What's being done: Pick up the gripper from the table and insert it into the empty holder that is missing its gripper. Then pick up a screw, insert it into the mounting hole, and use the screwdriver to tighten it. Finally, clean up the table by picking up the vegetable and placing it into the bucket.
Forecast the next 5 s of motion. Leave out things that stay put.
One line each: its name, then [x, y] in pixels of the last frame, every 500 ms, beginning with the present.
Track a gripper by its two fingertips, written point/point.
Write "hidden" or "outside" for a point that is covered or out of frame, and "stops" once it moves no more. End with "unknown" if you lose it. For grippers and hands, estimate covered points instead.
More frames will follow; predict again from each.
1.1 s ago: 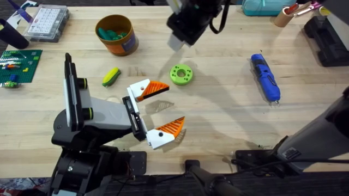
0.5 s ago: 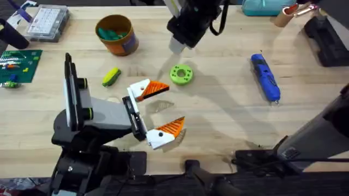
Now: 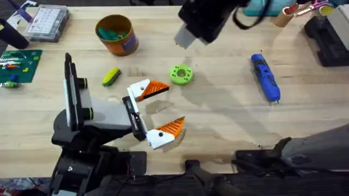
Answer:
right gripper: [177, 42]/[180, 44] [165, 57]/[169, 59] [154, 70]/[157, 72] [148, 76]/[151, 78] [143, 80]/[146, 81] [142, 81]/[145, 83] [141, 83]/[144, 85] [140, 84]/[144, 86] stops

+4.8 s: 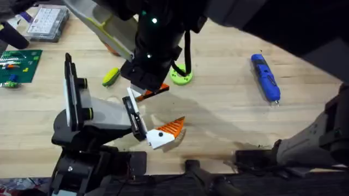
right gripper: [140, 86]/[143, 88] [139, 87]/[142, 88] [140, 86]/[143, 88] [140, 87]/[143, 88] [139, 87]/[142, 88] [140, 87]/[143, 88] [139, 88]/[143, 89] [138, 88]/[143, 91] [135, 84]/[147, 93] [133, 83]/[149, 94] [132, 83]/[149, 95]

